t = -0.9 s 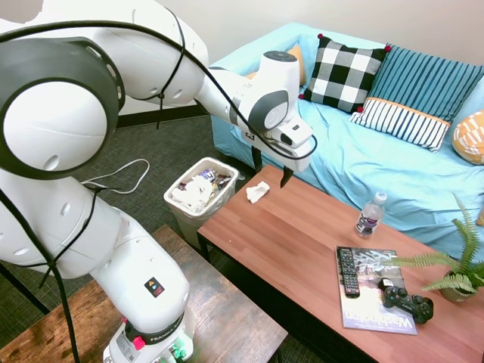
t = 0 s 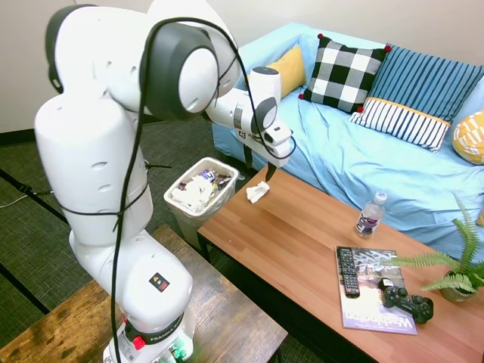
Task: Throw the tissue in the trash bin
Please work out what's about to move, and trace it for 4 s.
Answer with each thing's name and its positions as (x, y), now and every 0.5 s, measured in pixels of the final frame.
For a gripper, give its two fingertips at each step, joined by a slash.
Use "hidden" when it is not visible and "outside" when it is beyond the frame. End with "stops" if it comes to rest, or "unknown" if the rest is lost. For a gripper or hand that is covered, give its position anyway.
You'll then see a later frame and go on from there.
crumpled white tissue: (257, 192) (257, 192) (257, 192) (257, 192) (258, 193) (261, 185) (236, 159) (217, 162) (200, 170)
gripper: (268, 178)/(251, 166) (267, 182)/(253, 171) (264, 194)/(252, 183) (263, 198)/(251, 187) (260, 194)/(253, 187) (260, 186)/(258, 185) (234, 157)/(234, 157) (209, 148)/(209, 148) (205, 150)/(202, 149)

